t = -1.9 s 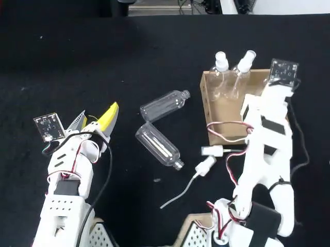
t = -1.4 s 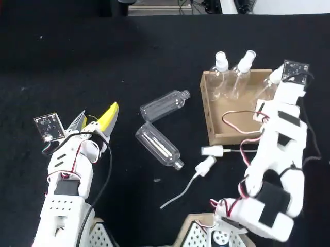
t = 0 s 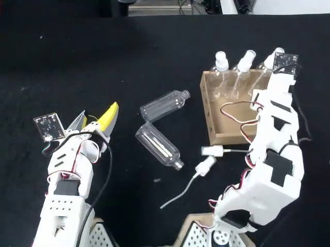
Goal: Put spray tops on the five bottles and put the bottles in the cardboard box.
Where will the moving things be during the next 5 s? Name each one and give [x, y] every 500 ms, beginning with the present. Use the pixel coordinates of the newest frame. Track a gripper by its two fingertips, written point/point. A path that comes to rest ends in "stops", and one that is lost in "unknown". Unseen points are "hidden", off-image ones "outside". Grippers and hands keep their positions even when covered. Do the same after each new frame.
clear plastic bottle: [159, 146] [159, 146] [159, 146] [159, 146] [159, 146] [159, 146] [172, 134] [245, 135] [304, 144] hidden [298, 170]
left gripper: [85, 110]/[117, 102] [84, 110]/[115, 102] [83, 109]/[114, 102] [81, 109]/[112, 102] [67, 112]/[95, 97] stops
right gripper: [262, 92]/[270, 93] [245, 103]/[257, 103] [228, 115]/[244, 113] [211, 126]/[231, 122] [152, 157]/[171, 142] [154, 154]/[168, 142] [166, 142]/[182, 131] [238, 142]/[256, 135] [296, 150]/[315, 146] outside [290, 176]/[309, 177]

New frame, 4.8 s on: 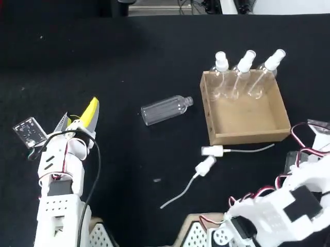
clear plastic bottle: [299, 170] [298, 170] [299, 170] hidden hidden [294, 183] [295, 183] [293, 183] [304, 181] [309, 179] [313, 178]
left gripper: [67, 112]/[96, 97] [67, 112]/[96, 97] [68, 112]/[96, 97] [68, 112]/[96, 97] [68, 112]/[96, 97] [68, 112]/[96, 97] [68, 112]/[96, 97] [73, 111]/[103, 99] [129, 138]/[158, 147] [180, 162]/[195, 187] [201, 161]/[218, 183]
right gripper: [291, 176]/[310, 176] [289, 176]/[308, 178] [289, 178]/[307, 180] [285, 184]/[303, 187] [283, 186]/[301, 189] [284, 185]/[304, 188] [285, 183]/[305, 187] [284, 184]/[303, 188] [294, 180]/[315, 184] [300, 178]/[320, 182] [303, 177]/[323, 181]

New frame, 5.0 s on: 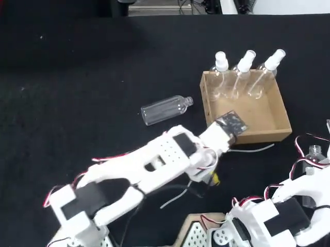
clear plastic bottle: [313, 178] [313, 178] [316, 161] [293, 137] [226, 117] [182, 116] [169, 122] [166, 123] stops
white spray top with tube: [194, 178] [193, 174] [176, 154] [151, 116] [128, 68] [105, 45] [111, 47] [136, 55] [151, 60] [157, 74] [159, 90]
white spray top with tube: [228, 150] [228, 155] stops
left gripper: [201, 161]/[218, 183] [202, 162]/[212, 174] [184, 143]/[192, 151] [152, 102]/[165, 108] [121, 48]/[140, 51] [91, 26]/[116, 26] [95, 30]/[122, 29] [123, 36]/[148, 39] [140, 41]/[165, 45] [149, 57]/[170, 61] [152, 70]/[172, 75]
right gripper: [303, 177]/[323, 181] [303, 177]/[323, 181] [306, 161]/[326, 165] [281, 137]/[304, 140] [212, 118]/[241, 113] [166, 118]/[196, 108] [152, 124]/[181, 112] [150, 126]/[177, 114] stops

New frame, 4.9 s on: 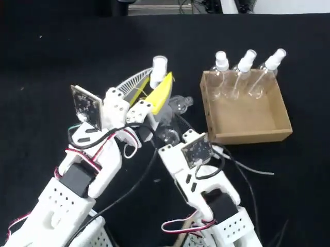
clear plastic bottle: [164, 125] [163, 125] [163, 125] [171, 124] [209, 118] [301, 112] [317, 129] hidden hidden hidden hidden
white spray top with tube: [158, 85] [159, 111] [160, 111] [167, 108] [208, 98] [306, 93] [325, 116] hidden hidden hidden hidden
left gripper: [153, 68]/[172, 72] [146, 78]/[173, 87] [121, 71]/[148, 76] [111, 69]/[138, 75] [91, 92]/[115, 92] [98, 110]/[120, 112] [98, 110]/[119, 109] stops
right gripper: [148, 127]/[175, 115] [147, 127]/[175, 115] [147, 127]/[174, 115] [154, 125]/[182, 114] [191, 114]/[222, 110] [283, 111]/[315, 117] [305, 121]/[327, 135] outside outside outside outside

